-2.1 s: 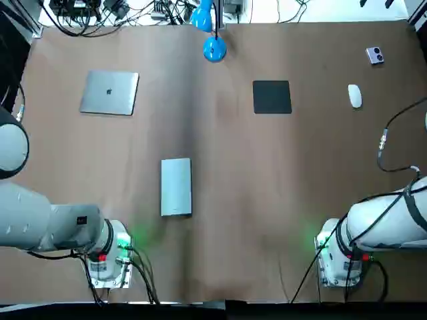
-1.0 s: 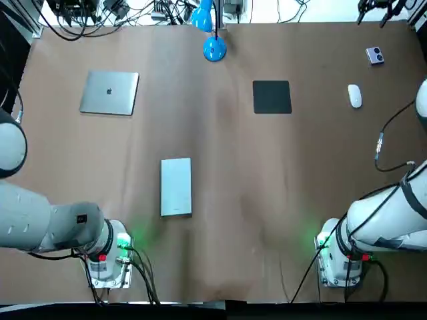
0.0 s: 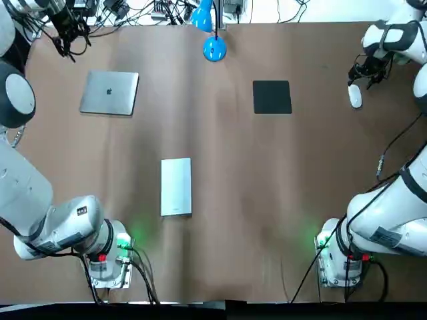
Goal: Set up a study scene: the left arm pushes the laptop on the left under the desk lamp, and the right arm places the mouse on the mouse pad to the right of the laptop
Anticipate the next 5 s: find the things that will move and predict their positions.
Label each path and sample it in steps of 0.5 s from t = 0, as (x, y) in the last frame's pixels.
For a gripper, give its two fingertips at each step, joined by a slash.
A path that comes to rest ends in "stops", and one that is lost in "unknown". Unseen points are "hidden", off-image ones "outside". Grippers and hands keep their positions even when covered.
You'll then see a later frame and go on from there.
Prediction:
silver laptop: (109, 93) (109, 93) (109, 93) (109, 93) (109, 93) (109, 93) (109, 93) (119, 94) (129, 95) (142, 98) (153, 99)
white computer mouse: (355, 96) (355, 96) (355, 96) (355, 96) (355, 96) (354, 92) (338, 71) (311, 73) (289, 78) (279, 86) (278, 90)
left gripper: (74, 61)/(90, 45) (77, 75)/(86, 58) (73, 89)/(78, 72) (68, 99)/(74, 81) (74, 101)/(80, 84) (79, 104)/(84, 87) (81, 103)/(85, 87) (90, 104)/(95, 88) (101, 106)/(105, 90) (114, 109)/(117, 93) (125, 112)/(128, 94)
right gripper: (349, 85)/(368, 89) (348, 93)/(365, 95) (348, 96)/(365, 98) (348, 97)/(364, 98) (349, 97)/(362, 98) (348, 92)/(361, 93) (332, 71)/(346, 71) (305, 73)/(319, 73) (282, 77)/(296, 78) (272, 86)/(286, 87) (271, 90)/(284, 90)

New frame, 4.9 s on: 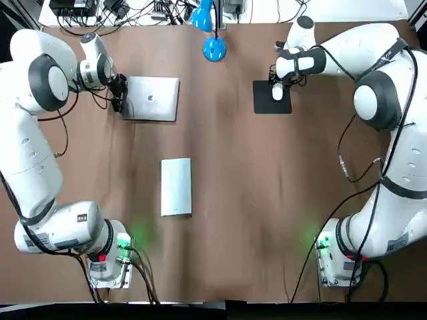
silver laptop: (151, 99) (162, 99) (179, 100) (196, 104) (206, 104) (212, 104) (215, 104) stops
left gripper: (123, 111)/(125, 94) (134, 113)/(136, 96) (151, 116)/(152, 99) (168, 121)/(167, 103) (178, 122)/(178, 104) (185, 120)/(185, 102) (188, 119)/(188, 102) (190, 119)/(191, 101) (169, 102)/(171, 85) (150, 82)/(158, 64) (130, 57)/(145, 43)
right gripper: (271, 89)/(284, 90) (271, 90)/(284, 91) (275, 80)/(291, 82) (297, 47)/(316, 51) (334, 28)/(356, 30) (352, 19)/(377, 20) stops

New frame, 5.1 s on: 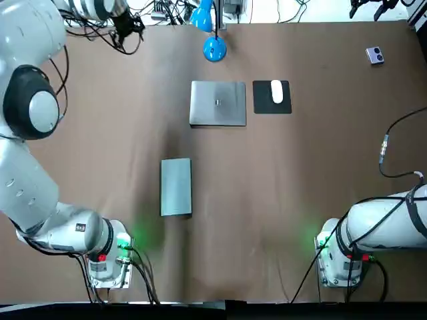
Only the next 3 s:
left gripper: (124, 51)/(142, 37) (103, 37)/(124, 31) (87, 26)/(111, 20) (73, 20)/(99, 15) (63, 16)/(89, 13) (68, 25)/(92, 22) (69, 25)/(93, 23)
right gripper: (351, 19)/(375, 21) (353, 19)/(377, 21) (357, 13)/(382, 14) outside outside outside outside

